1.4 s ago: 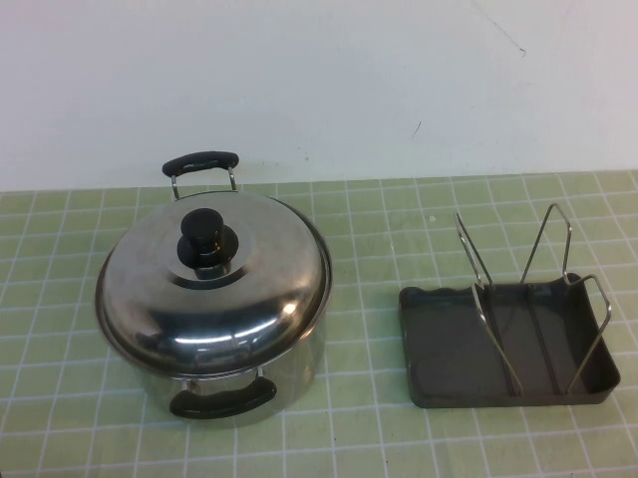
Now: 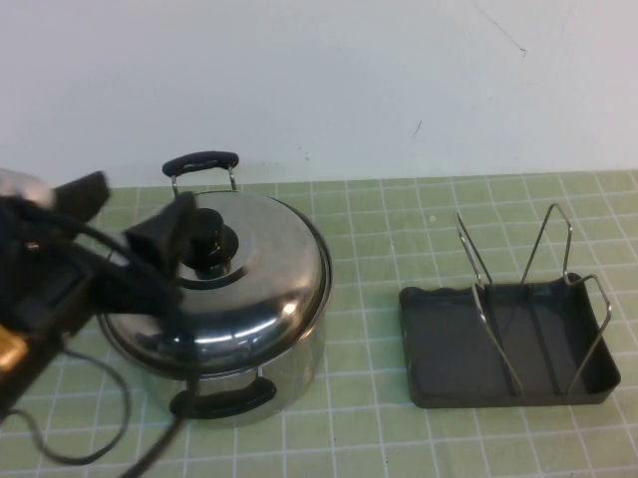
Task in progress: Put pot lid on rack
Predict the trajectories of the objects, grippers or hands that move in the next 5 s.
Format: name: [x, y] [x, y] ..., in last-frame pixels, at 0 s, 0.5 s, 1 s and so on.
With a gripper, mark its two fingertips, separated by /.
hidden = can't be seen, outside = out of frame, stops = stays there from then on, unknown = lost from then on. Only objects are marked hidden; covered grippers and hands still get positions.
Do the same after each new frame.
steel pot lid with black knob: [213, 281] [213, 281] [240, 277] [285, 272] [323, 272] [341, 260] [359, 243] [401, 208] [462, 152] [510, 121] [509, 187]
robot's left gripper: [113, 184]/[185, 196] [196, 208]/[259, 216] [212, 195]/[243, 201] [226, 150]/[250, 149] [276, 174]/[299, 180] [284, 173]/[305, 177] [312, 131]/[333, 138] [319, 137]/[340, 145] [313, 140]/[346, 154] [205, 142]/[212, 147] [218, 208]/[218, 208]
robot's right gripper: outside outside outside outside outside [603, 289]/[603, 290] [535, 184]/[529, 204] [430, 176]/[434, 189] [410, 161]/[412, 162] [508, 137]/[514, 133] [480, 214]/[486, 210]

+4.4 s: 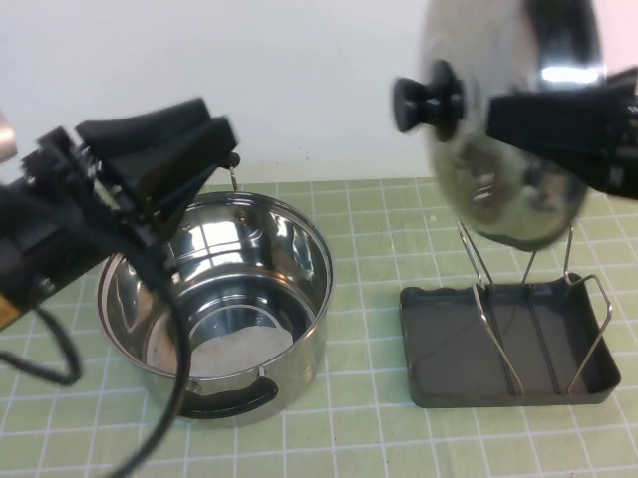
steel pot lid with black knob: [510, 108] [509, 173] [515, 231] [529, 271] [542, 273] stops
robot's left gripper: [209, 114]/[227, 128] [215, 197]/[216, 197] [209, 211]/[210, 211] [204, 215]/[205, 215] [65, 246]/[65, 246] outside outside [69, 448]/[70, 448] outside outside outside
robot's right gripper: [492, 116]/[498, 112] [481, 206]/[487, 202] [492, 266]/[498, 262] [488, 266]/[513, 253] outside outside outside outside outside stops

